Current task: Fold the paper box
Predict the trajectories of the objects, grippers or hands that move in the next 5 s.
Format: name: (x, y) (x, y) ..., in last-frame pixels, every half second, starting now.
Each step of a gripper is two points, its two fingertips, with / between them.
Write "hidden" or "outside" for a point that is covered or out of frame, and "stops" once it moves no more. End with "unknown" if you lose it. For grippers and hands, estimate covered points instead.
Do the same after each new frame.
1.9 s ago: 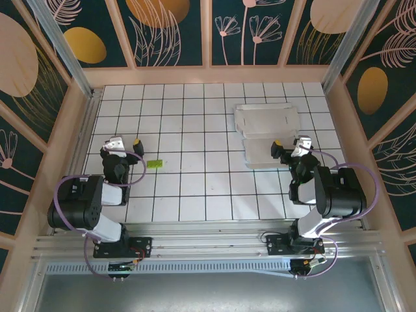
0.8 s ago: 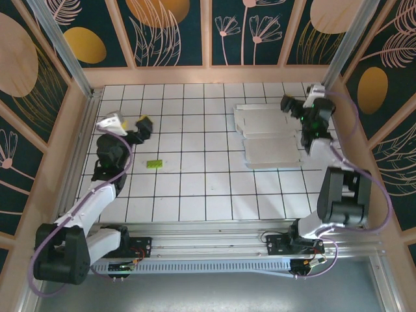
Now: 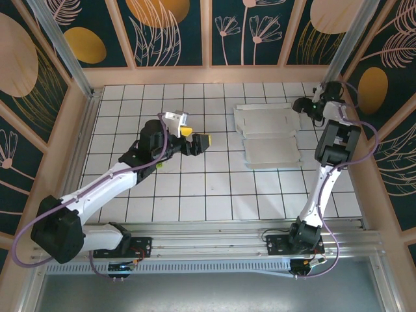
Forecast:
white and blue paper box: (269, 135) (269, 135) (243, 139) (222, 141) (213, 140) (213, 142) (214, 143) (214, 143) (211, 147) (213, 143) (214, 141)
robot's left gripper: (192, 130)/(209, 136) (187, 123)/(207, 127) (175, 109)/(195, 107) (171, 137)/(187, 133) (179, 133)/(189, 131) (184, 131)/(184, 131) (183, 122)/(183, 122) (184, 121)/(184, 121) (179, 117)/(184, 121) (155, 113)/(169, 112) (170, 115)/(178, 116)
robot's right gripper: (295, 107)/(308, 113) (291, 115)/(296, 117) (268, 119)/(269, 119) (245, 110)/(245, 110) (237, 110)/(238, 110) (239, 111)/(243, 112) (240, 110)/(256, 97) (226, 115)/(230, 104) (222, 116)/(222, 116) (222, 121)/(222, 121) (222, 116)/(222, 116)

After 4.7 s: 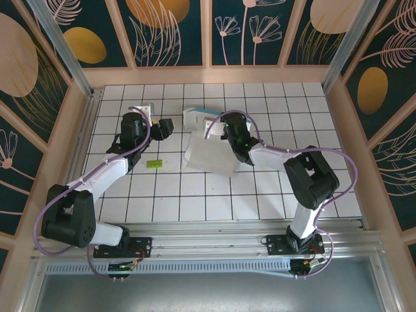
robot's left gripper: (155, 121)/(170, 120) (180, 107)/(184, 107) (190, 114)/(191, 113) (192, 113)/(194, 110) (185, 117)/(190, 113) (188, 118)/(194, 114) (195, 119)/(199, 115) (175, 117)/(184, 116) (171, 119)/(182, 120) (177, 112)/(185, 117) (187, 112)/(187, 112)

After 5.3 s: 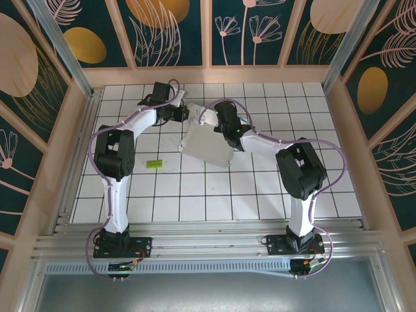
robot's left gripper: (187, 114)/(187, 114) (187, 109)/(187, 109) (191, 107)/(191, 107) (195, 118)/(196, 118) (193, 130)/(200, 129) (167, 98)/(173, 100) (181, 111)/(185, 114) (184, 111)/(187, 114) (182, 109)/(185, 112) (190, 109)/(192, 112) (196, 114)/(199, 117)

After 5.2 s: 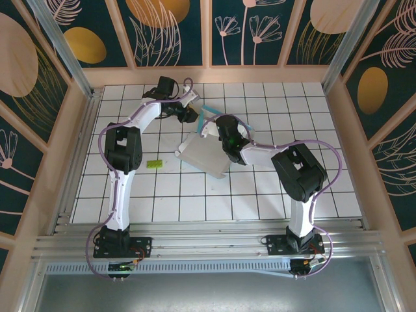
white and blue paper box: (214, 141) (214, 143) (213, 144) (213, 144) (213, 144) (213, 144) (213, 145) (212, 147) (211, 150) stops
robot's left gripper: (196, 114)/(199, 117) (197, 115)/(200, 119) (193, 122)/(197, 126) (196, 118)/(199, 122) (201, 118)/(203, 120) (202, 119)/(205, 122) (201, 121)/(204, 124) (202, 122)/(203, 123) (203, 123)/(204, 124) (203, 121)/(204, 122) (202, 122)/(204, 126)
robot's right gripper: (227, 118)/(227, 118) (228, 119)/(228, 119) (227, 119)/(227, 119) (227, 120)/(227, 119) (227, 120)/(227, 120) (228, 120)/(228, 120) (228, 121)/(228, 120) (219, 131)/(221, 120) (231, 88)/(245, 82) (223, 116)/(230, 118) (218, 123)/(223, 124)

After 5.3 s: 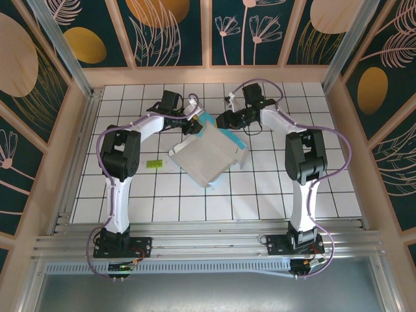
white and blue paper box: (209, 150) (209, 150) (209, 150) (209, 150) (209, 150) (209, 150) (208, 150) (207, 150) (204, 149) (200, 147) (197, 146)
robot's left gripper: (200, 123)/(203, 127) (199, 121)/(203, 127) (200, 121)/(204, 128) (186, 113)/(195, 127) (180, 106)/(187, 116) (192, 111)/(196, 119) (195, 117)/(198, 125) (197, 118)/(199, 125) (202, 120)/(204, 125) (205, 120)/(206, 121) (205, 122)/(205, 122)

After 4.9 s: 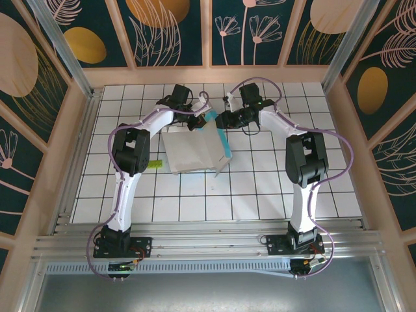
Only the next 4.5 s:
white and blue paper box: (197, 146) (197, 145) (198, 144) (197, 144) (196, 145) (195, 148) (196, 148) (196, 148) (198, 148) (211, 153)
robot's left gripper: (205, 123)/(205, 123) (205, 121)/(205, 121) (207, 120)/(207, 120) (205, 115)/(209, 120) (200, 110)/(206, 117) (168, 106)/(177, 108) (163, 118)/(173, 119) (148, 129)/(164, 130) (142, 131)/(163, 132) (138, 132)/(161, 131)
robot's right gripper: (215, 125)/(220, 125) (215, 125)/(220, 124) (215, 124)/(221, 123) (213, 124)/(219, 124) (211, 125)/(217, 123) (200, 125)/(206, 120) (208, 121)/(224, 114) (207, 134)/(222, 125) (217, 130)/(220, 127) (226, 130)/(226, 130)

